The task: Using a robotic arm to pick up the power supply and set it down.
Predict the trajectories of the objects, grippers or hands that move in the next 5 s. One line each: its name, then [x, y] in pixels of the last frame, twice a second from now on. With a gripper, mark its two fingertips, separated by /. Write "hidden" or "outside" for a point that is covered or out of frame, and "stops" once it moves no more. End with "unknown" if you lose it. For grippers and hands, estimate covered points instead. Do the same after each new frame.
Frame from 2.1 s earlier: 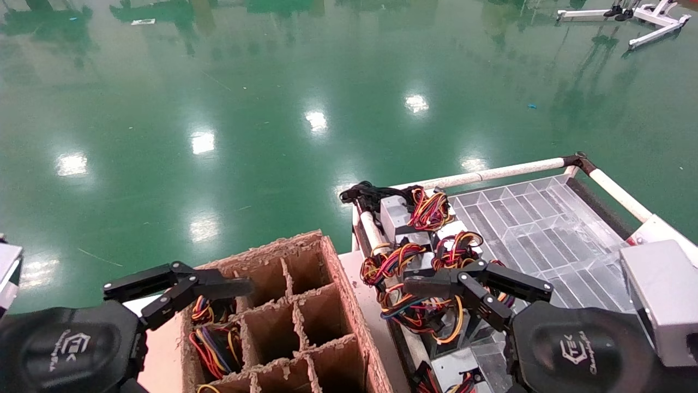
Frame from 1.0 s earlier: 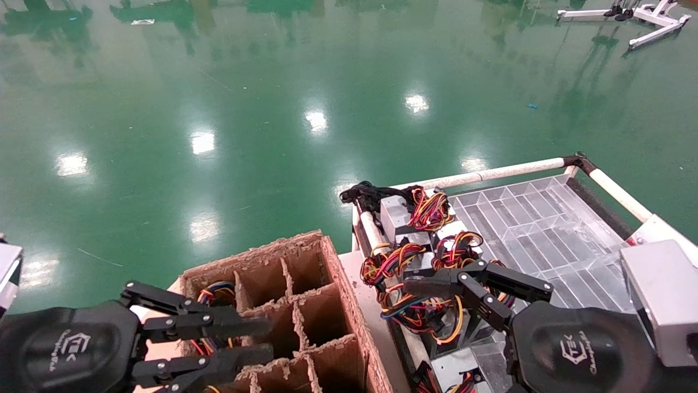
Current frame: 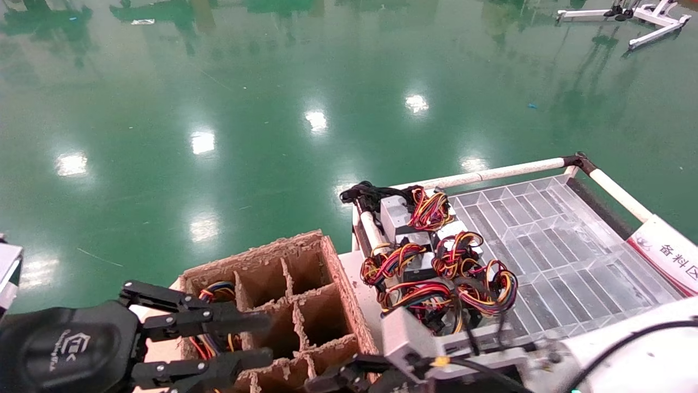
gray power supply with colorful cables: hidden hidden hidden hidden hidden hidden hidden [285, 376] [345, 336] [407, 303] [472, 293]
robot's left gripper: [270, 347]/[270, 326] [264, 373]/[264, 305] outside/[254, 289] outside/[250, 284] stops
robot's right gripper: outside outside outside outside outside outside outside [315, 372]/[315, 368] [358, 303]/[358, 300] [457, 227]/[456, 225] [573, 173]/[572, 171]

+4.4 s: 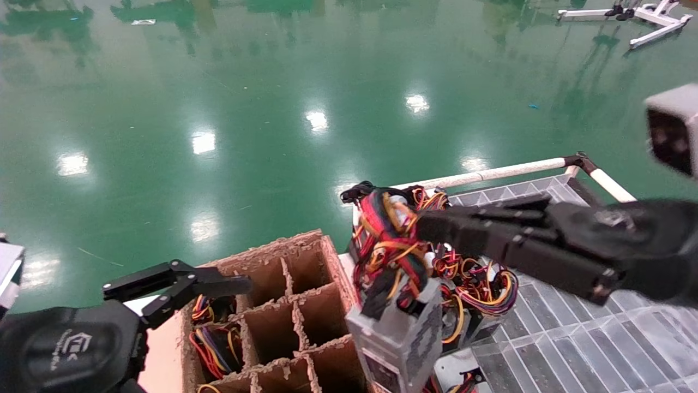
gray power supply with colorful cables: [394, 305] [459, 295] [524, 285] [568, 286] [532, 320] [517, 327] [527, 340] [547, 352] [556, 361] [566, 367] [571, 368]
robot's right gripper: [434, 241]/[434, 238] [551, 180]/[551, 178] [623, 184]/[623, 183] [607, 235]/[608, 233] [562, 269]/[563, 268] [549, 295]/[550, 293] [592, 318]/[593, 316] [617, 344]/[617, 342] [638, 361]/[638, 359] [654, 366]/[655, 364] [647, 362]/[647, 360]

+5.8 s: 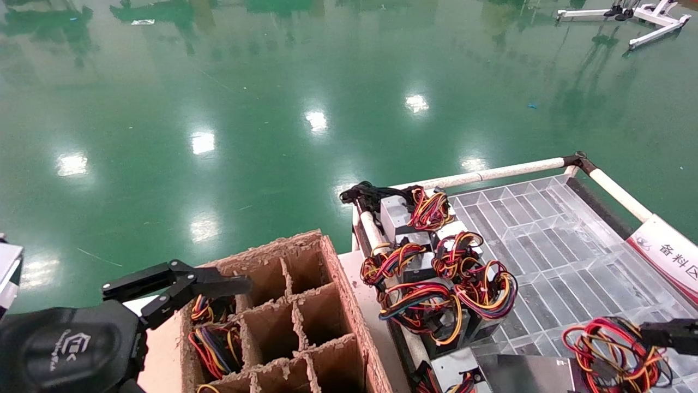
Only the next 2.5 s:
gray power supply with colorful cables: [571, 370] [547, 365] [523, 359] [516, 365] [509, 370] [502, 376]
robot's right gripper: [644, 341]/[645, 339] [594, 327]/[595, 326] [566, 325]/[567, 323] [551, 301]/[554, 293] [496, 312]/[500, 285] [448, 348]/[449, 297]

